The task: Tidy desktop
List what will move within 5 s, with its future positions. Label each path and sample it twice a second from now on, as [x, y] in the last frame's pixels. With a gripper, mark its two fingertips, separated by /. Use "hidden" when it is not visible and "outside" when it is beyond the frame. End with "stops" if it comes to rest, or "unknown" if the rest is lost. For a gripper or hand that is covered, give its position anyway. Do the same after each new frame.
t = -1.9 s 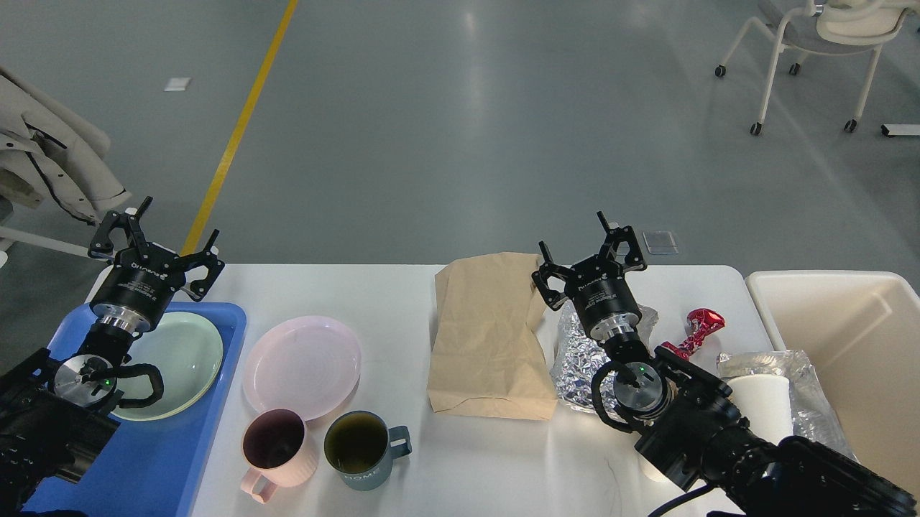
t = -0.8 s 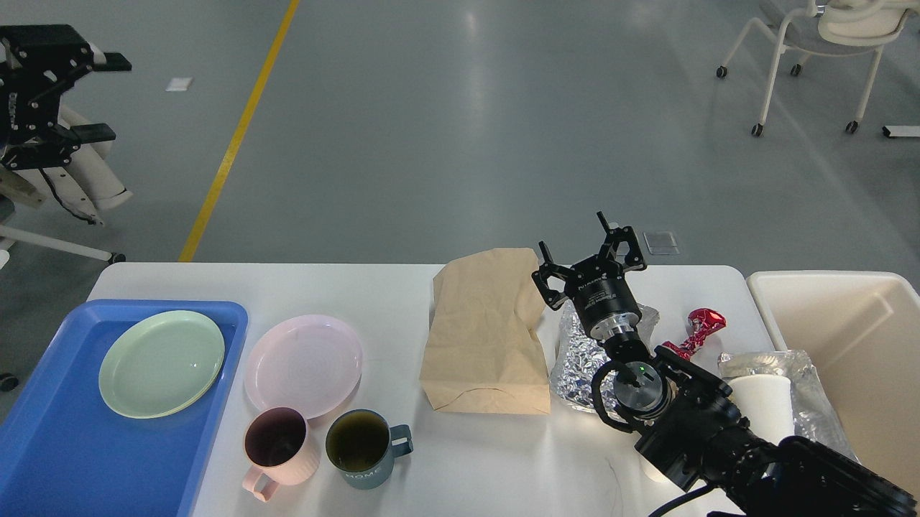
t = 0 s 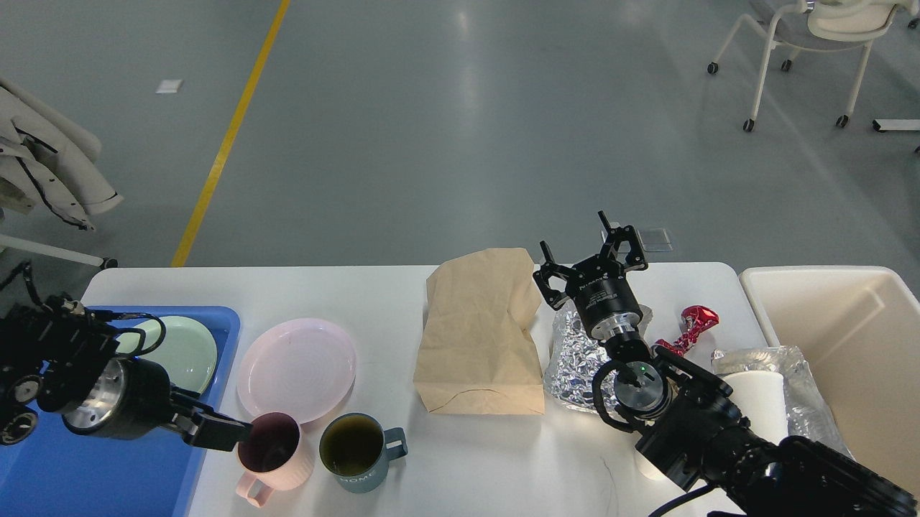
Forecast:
pink mug: [273, 455] [276, 454] [278, 453] [251, 429] [80, 439] [4, 475] [13, 476] [26, 471] stops
robot's left gripper: [247, 427]/[199, 400] [265, 429]/[223, 414] [264, 435]/[264, 435] [246, 424]/[246, 424] [7, 411]/[7, 411] outside outside [12, 468]/outside outside [186, 108]/[131, 121] [393, 342]/[341, 328]

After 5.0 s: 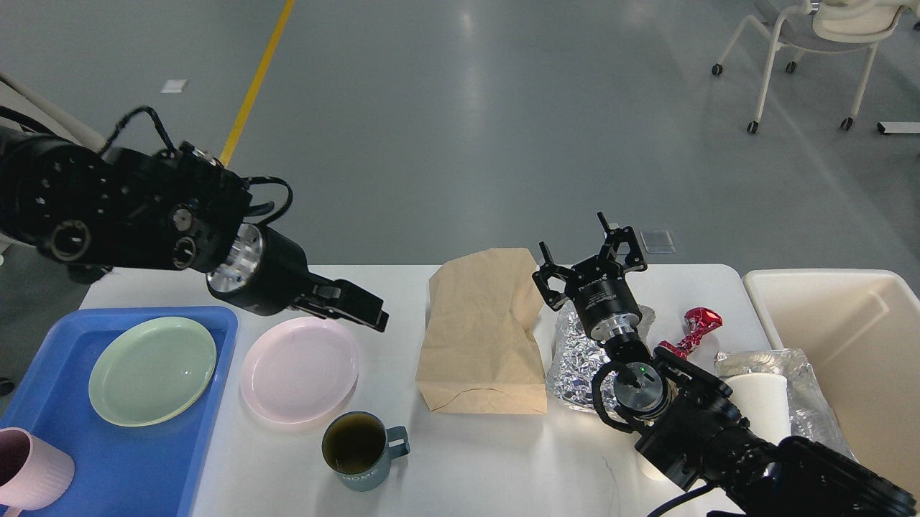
dark teal mug: [362, 449] [362, 449] [362, 449] [363, 449] [361, 423] [295, 265] [139, 381] [132, 457] [127, 475] [119, 472] [116, 470]
robot's left gripper: [389, 332]/[336, 320] [391, 409]/[342, 390] [363, 429]/[323, 412] [354, 450]/[332, 439] [339, 433]/[339, 433] [271, 258]/[271, 258] [114, 379]/[114, 379] [101, 452]/[101, 452] [108, 473]/[71, 468] [117, 338]/[60, 341] [138, 102]/[71, 106]

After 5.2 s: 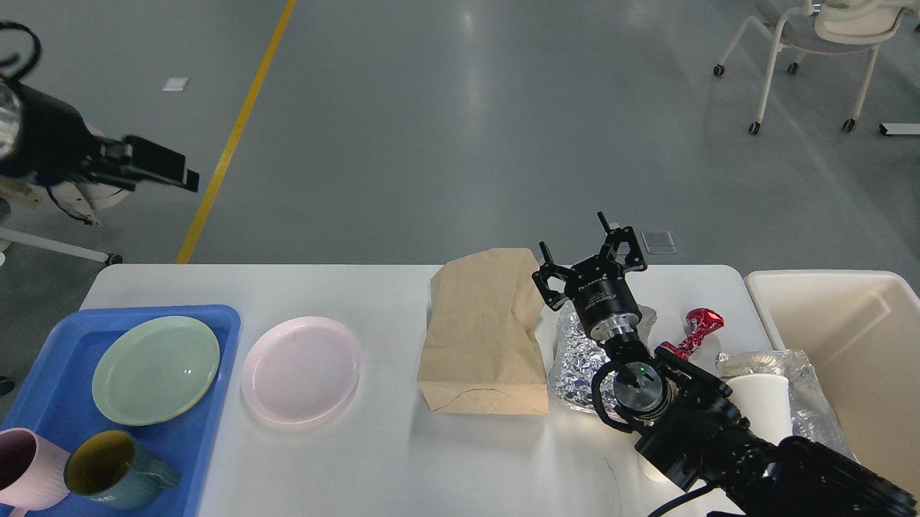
pink plate: [300, 369] [300, 369] [300, 369] [301, 369] [303, 370] [311, 397] [298, 362] [121, 185] [79, 295] [138, 359] [154, 370]
robot's left gripper: [207, 199]/[150, 198] [265, 336]/[216, 334] [273, 360]/[232, 361] [272, 378]/[236, 380] [267, 391]/[243, 392] [252, 396]/[252, 396] [244, 356]/[244, 356] [30, 176]/[30, 176] outside [76, 362]/[67, 364] [86, 317]/[28, 332]

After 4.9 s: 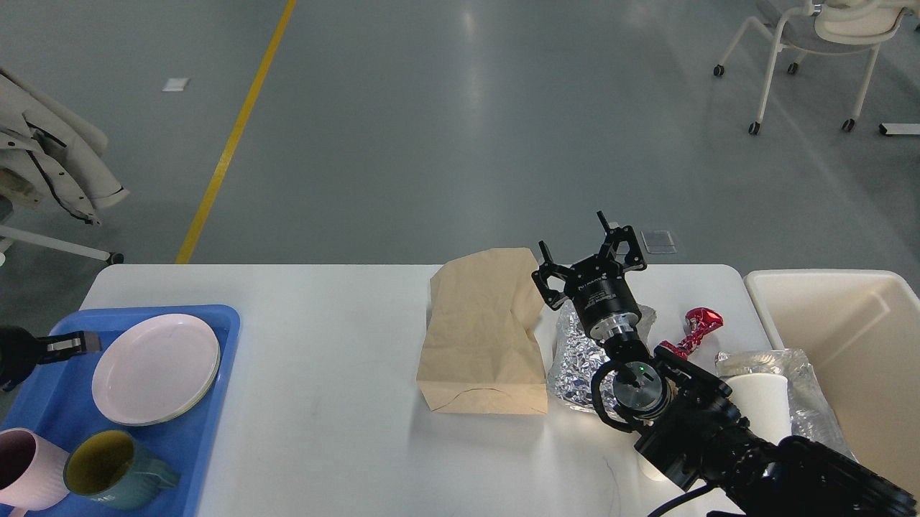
robot's left gripper: [101, 342]/[47, 355] outside [56, 42]/[126, 102] [126, 89]/[190, 137] [154, 95]/[214, 143] [160, 146]/[219, 189] [160, 210]/[221, 241] [141, 223]/[206, 249] stops
robot's right gripper: [597, 212]/[545, 239] [597, 213]/[546, 240] [597, 213]/[546, 240] [597, 212]/[546, 240] [597, 212]/[545, 240] [597, 212]/[545, 240] [597, 212]/[545, 240] [597, 213]/[546, 240] [597, 212]/[546, 240] [604, 152]/[547, 180] [734, 55]/[659, 82]

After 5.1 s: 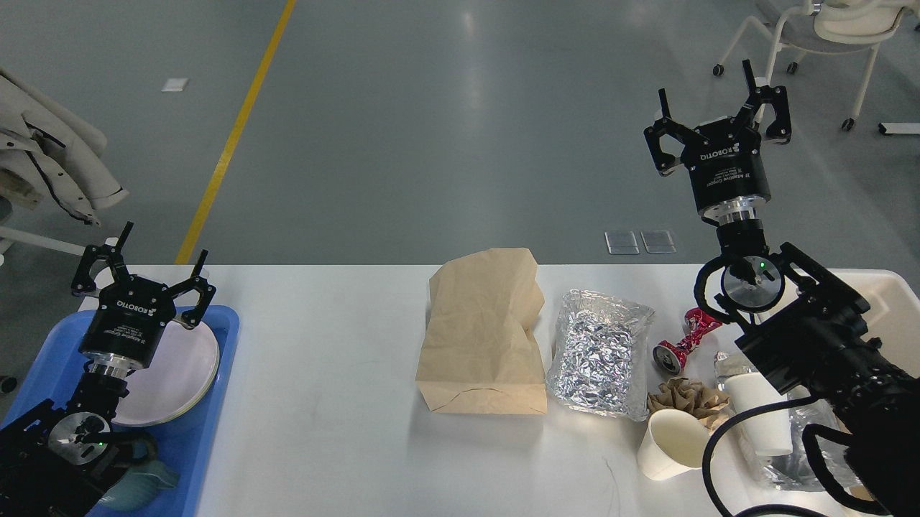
brown paper bag: [483, 333] [483, 333] [483, 333] [483, 333] [483, 333] [483, 333] [487, 337] [494, 343] [518, 303] [611, 95] [814, 100]
robot's right gripper: [741, 62]/[666, 89] [751, 133]/[682, 153] [507, 77]/[549, 118] [599, 252]/[675, 237] [622, 232]/[701, 248] [478, 270]/[538, 270] [491, 324]/[547, 327] [519, 351]/[519, 351] [523, 324]/[523, 324] [631, 58]/[631, 58] [842, 81]/[842, 81]

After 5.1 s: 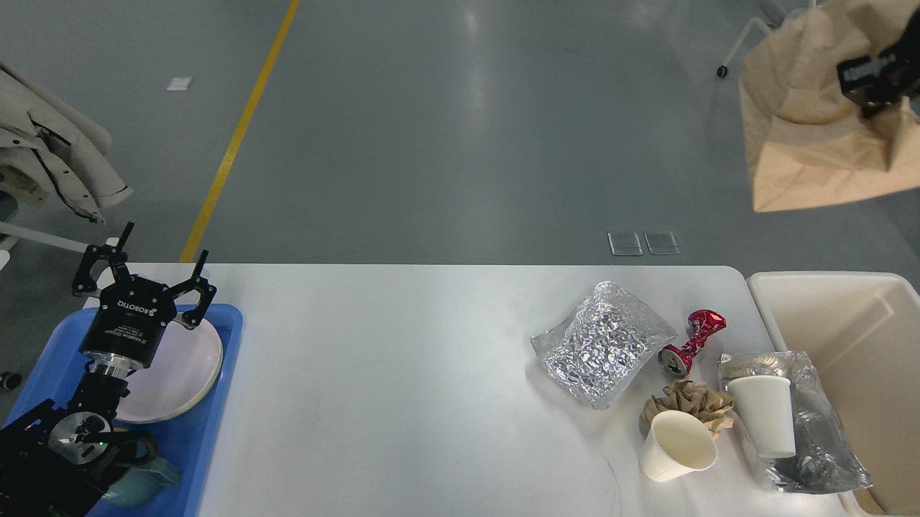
brown paper bag: [839, 103] [919, 272] [906, 338] [854, 442] stops
crinkled foil tray: [601, 343] [601, 343] [601, 343] [601, 343] [601, 343] [601, 343] [601, 343] [596, 345] [620, 296] [723, 129] hidden
robot's right gripper: [880, 109]/[880, 109] outside [896, 347]/outside [864, 240]/outside [715, 96]/[813, 73] [639, 263]/[703, 278] [618, 329]/[666, 351] [640, 361]/[640, 361] [647, 318]/[647, 318] [855, 69]/[855, 69] outside

